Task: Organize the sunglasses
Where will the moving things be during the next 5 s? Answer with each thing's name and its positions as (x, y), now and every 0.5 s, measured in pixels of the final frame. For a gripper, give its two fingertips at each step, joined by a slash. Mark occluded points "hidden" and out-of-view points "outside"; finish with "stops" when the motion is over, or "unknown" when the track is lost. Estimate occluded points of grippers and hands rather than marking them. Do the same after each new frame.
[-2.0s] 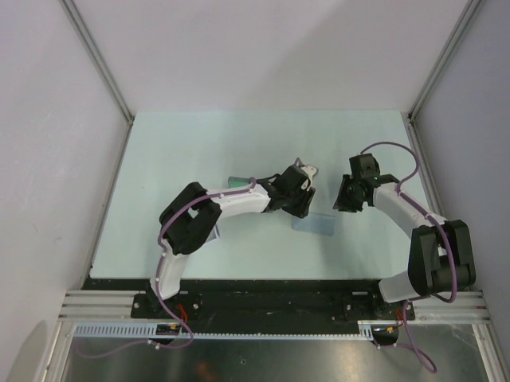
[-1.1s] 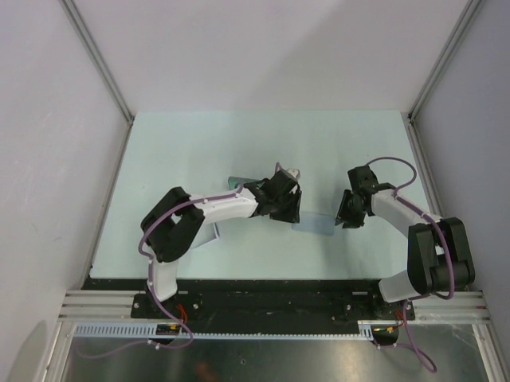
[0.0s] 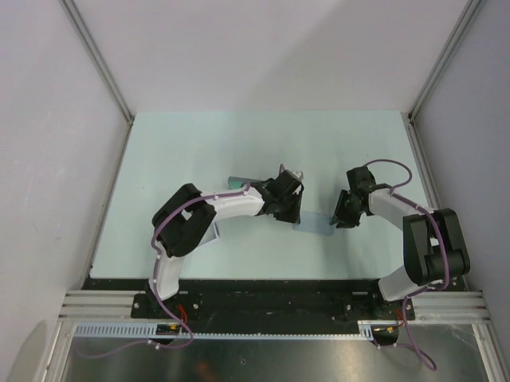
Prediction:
light blue cleaning cloth: (313, 224) (312, 223) (311, 223) (311, 222) (306, 215) (290, 209) (274, 205) (262, 202) (257, 202) (253, 202) (252, 202)
robot's left gripper: (294, 221)/(299, 222) (294, 221)/(298, 222) (296, 222)/(296, 222) (295, 220)/(295, 220) (294, 209)/(294, 209) (273, 205)/(273, 205) (258, 202)/(258, 202) (246, 197)/(246, 197) (238, 197)/(238, 197) (237, 199)/(237, 199) (235, 200)/(235, 200)
robot's right gripper: (331, 224)/(336, 226) (331, 224)/(333, 225) (330, 225)/(330, 225) (329, 222)/(329, 222) (323, 216)/(323, 216) (307, 207)/(307, 207) (288, 204)/(288, 204) (279, 198)/(279, 198) (270, 195)/(270, 195) stops

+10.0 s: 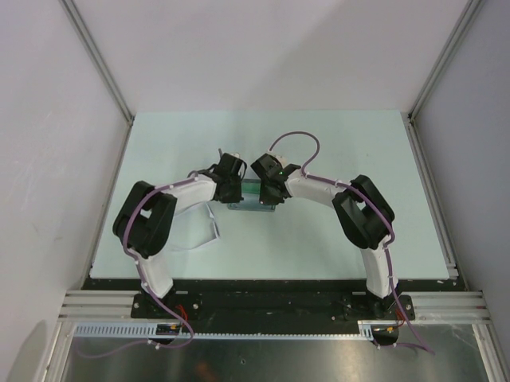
robot's left gripper: (236, 200)/(237, 200) (233, 199)/(234, 198) (236, 189)/(237, 189) (239, 195)/(239, 195) (240, 194)/(240, 194) (240, 196)/(240, 196) (239, 195)/(239, 195) (239, 195)/(239, 195) (237, 194)/(239, 193) (220, 181)/(227, 179) (179, 172)/(206, 165)
robot's right gripper: (267, 203)/(267, 203) (270, 202)/(270, 202) (261, 196)/(261, 196) (260, 194)/(260, 194) (257, 195)/(257, 195) (257, 196)/(257, 196) (261, 196)/(261, 196) (268, 196)/(268, 196) (265, 190)/(265, 190) (257, 185)/(262, 184) (227, 210)/(239, 204)

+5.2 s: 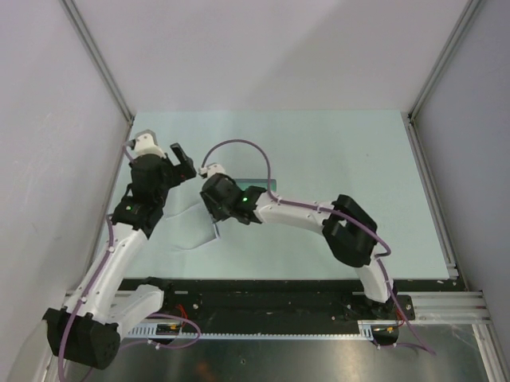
white-framed sunglasses: (202, 225) (202, 225) (202, 225) (203, 225) (204, 224) (213, 205) (253, 150) (279, 126) (282, 127) (280, 128) (275, 131)
robot's left gripper: (163, 170)/(190, 160) (147, 178)/(172, 165) (146, 181)/(170, 166) (147, 182)/(170, 166) (147, 182)/(170, 166) (148, 171)/(172, 157) (153, 142)/(177, 134) (230, 154)/(240, 171) (255, 142)/(265, 163) (266, 144)/(273, 169) (268, 140)/(276, 163)
robot's right gripper: (213, 214)/(223, 208) (215, 216)/(222, 213) (207, 211)/(215, 206) (211, 205)/(215, 203) (213, 205)/(213, 205) (220, 195)/(220, 195) (261, 137)/(261, 137) (298, 104)/(298, 104) (290, 109)/(290, 109) (288, 110)/(288, 110) (283, 113)/(283, 113)

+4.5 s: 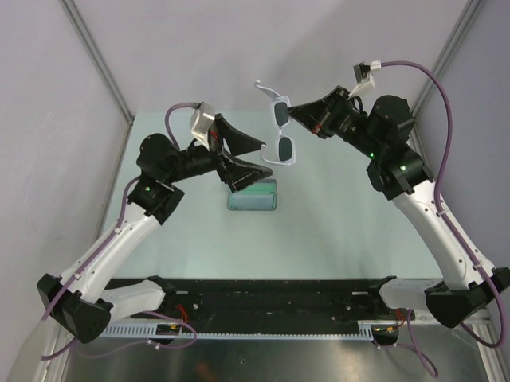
white-framed sunglasses: (280, 128) (275, 132) (272, 138) (277, 141) (284, 135) (283, 135) (281, 135) (278, 136) stops
robot's left gripper: (266, 145)/(273, 169) (268, 139)/(276, 161) (270, 135)/(280, 152) (270, 135)/(280, 153) (264, 131)/(272, 150) (273, 134)/(275, 138) (273, 132)/(274, 135) (271, 129)/(271, 132) (273, 131)/(273, 134) (278, 136)/(278, 136) (276, 135)/(276, 135)
robot's right gripper: (288, 110)/(288, 110) (283, 113)/(283, 113) (276, 119)/(276, 119) (277, 124)/(277, 124) (289, 112)/(289, 112) (287, 111)/(287, 111) (284, 112)/(284, 112) (281, 112)/(281, 112) stops

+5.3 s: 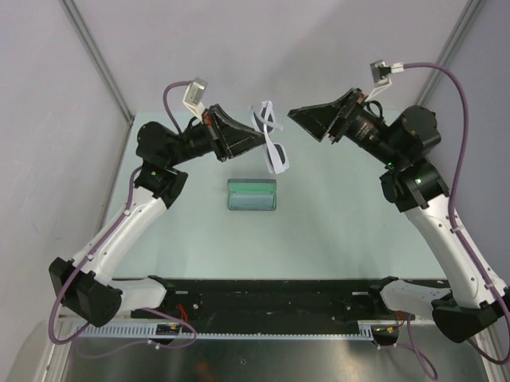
white-framed sunglasses: (269, 138) (271, 165) (270, 161) (269, 158) (266, 149) (259, 138) (247, 134) (235, 133) stops
robot's left gripper: (269, 136)/(269, 136) (269, 162)/(269, 162) (268, 163)/(268, 163) (268, 161)/(268, 161) (267, 151)/(267, 151) (259, 132)/(259, 132) (242, 137)/(242, 137) (232, 132)/(232, 132) (231, 131)/(231, 131) (230, 132)/(230, 132) (232, 137)/(232, 137)
robot's right gripper: (290, 111)/(301, 108) (280, 123)/(293, 115) (261, 146)/(277, 133) (263, 146)/(280, 133) (261, 152)/(279, 138) (283, 149)/(307, 125) (257, 181)/(278, 151) (254, 175)/(266, 156) (248, 170)/(254, 159) (249, 164)/(254, 154) (248, 163)/(252, 155)

